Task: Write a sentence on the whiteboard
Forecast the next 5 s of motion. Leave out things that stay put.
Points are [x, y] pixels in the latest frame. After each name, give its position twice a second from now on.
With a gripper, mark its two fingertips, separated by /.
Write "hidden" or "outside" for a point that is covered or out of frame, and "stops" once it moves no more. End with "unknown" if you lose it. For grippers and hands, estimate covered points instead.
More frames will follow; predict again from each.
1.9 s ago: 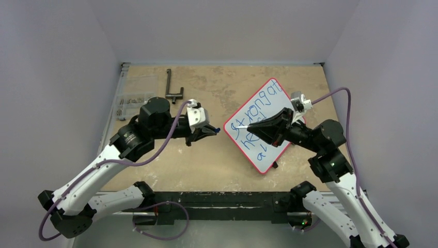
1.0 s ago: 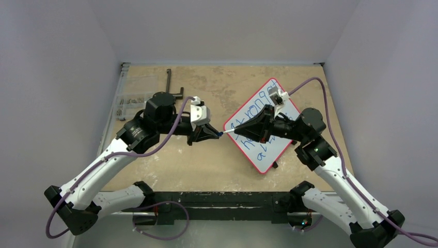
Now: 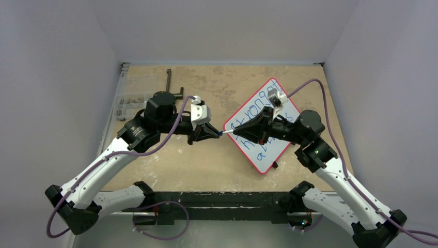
white marker pen: [236, 129] [236, 129] [235, 128] [237, 128] [237, 127] [236, 128] [235, 130] [233, 132] [231, 137] [228, 135] [226, 132]
blue marker cap: [217, 135] [217, 135] [218, 135] [218, 135] [218, 135] [218, 134] [218, 136] [217, 139] [214, 144] [211, 142] [209, 138]
robot's left gripper: [219, 135]/[219, 135] [219, 136]/[219, 136] [219, 136]/[219, 136] [219, 136]/[219, 136] [220, 135]/[220, 135] [220, 135]/[220, 135] [220, 136]/[220, 136] [219, 139]/[219, 139] [216, 144]/[216, 144] [214, 142]/[214, 142] [212, 138]/[212, 138]
robot's right gripper: [234, 131]/[234, 131] [234, 130]/[234, 129] [233, 130]/[233, 130] [235, 129]/[236, 128] [235, 129]/[236, 129] [234, 130]/[234, 130] [231, 132]/[231, 132] [227, 135]/[227, 135] [221, 141]/[221, 140] [218, 138]/[218, 138] [215, 134]/[216, 134]

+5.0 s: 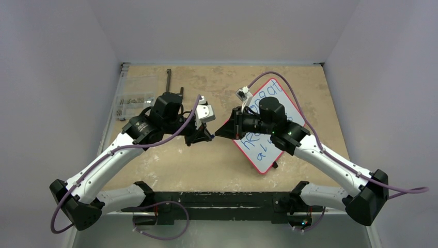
white marker pen: [226, 132] [227, 134] [228, 137] [228, 136] [227, 133] [217, 126] [199, 125] [190, 131] [191, 139] stops
blue marker cap: [209, 138] [211, 140] [213, 144] [213, 144] [214, 141] [206, 137] [194, 139] [188, 145] [191, 151] stops
robot's left gripper: [212, 138]/[212, 138] [216, 136]/[217, 143] [216, 142]/[216, 147] [219, 145]/[219, 146] [220, 140]/[220, 140] [211, 138]/[211, 139] [193, 138]/[193, 138] [189, 144]/[190, 144] [182, 143]/[198, 143] [180, 123]/[198, 125] [172, 101]/[192, 106]
robot's right gripper: [215, 134]/[216, 134] [216, 138]/[216, 138] [220, 141]/[220, 141] [219, 142]/[219, 142] [216, 147]/[222, 131] [226, 128]/[239, 114] [233, 119]/[250, 112] [236, 121]/[254, 115] [238, 121]/[255, 115] [240, 119]/[257, 113] [249, 117]/[266, 111]

